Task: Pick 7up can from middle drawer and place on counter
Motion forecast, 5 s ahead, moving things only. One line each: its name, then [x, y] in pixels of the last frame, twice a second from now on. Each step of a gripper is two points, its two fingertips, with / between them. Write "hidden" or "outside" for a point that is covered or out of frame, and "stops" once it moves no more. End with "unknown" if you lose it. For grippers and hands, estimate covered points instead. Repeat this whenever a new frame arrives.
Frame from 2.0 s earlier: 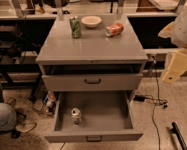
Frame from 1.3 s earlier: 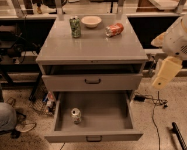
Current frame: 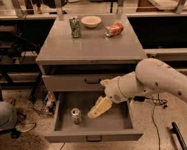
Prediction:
white gripper with yellow fingers: [89, 116]/[101, 82] [88, 125]/[101, 93] [89, 129]/[103, 102] [86, 126]/[101, 101] [84, 124]/[98, 101] [83, 124]/[97, 102] [80, 125]/[94, 103] [75, 125]/[88, 103] [72, 125]/[85, 103] [71, 123]/[82, 104] [71, 118]/[77, 108]

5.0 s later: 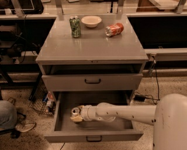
7up can: [77, 115] [78, 115] [80, 113] [85, 111] [92, 107] [101, 102] [105, 101] [110, 98] [122, 92] [125, 87] [133, 74]
white gripper with yellow fingers: [71, 118]/[77, 108] [72, 118]/[78, 107] [75, 116]/[81, 106] [79, 113]/[85, 104] [86, 109]/[92, 100] [96, 104]/[102, 95] [99, 102]/[105, 93] [104, 100]/[111, 90] [115, 93]/[122, 83] [118, 89]/[125, 78] [125, 77]/[133, 65]

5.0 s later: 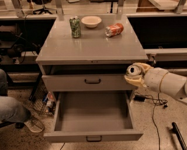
7up can: [133, 74] [135, 70] [137, 65] [137, 50] [134, 40] [130, 38] [121, 38] [112, 42] [109, 43] stops
white gripper with yellow fingers: [125, 77]/[133, 65] [127, 73]/[135, 60] [129, 68]/[138, 55] [129, 53]/[138, 39] [126, 43]/[135, 30] [122, 40]/[131, 28] [113, 39]/[122, 28] [106, 42]/[113, 31] [103, 44]/[110, 32] [102, 45]/[110, 31] [101, 45]/[109, 30]

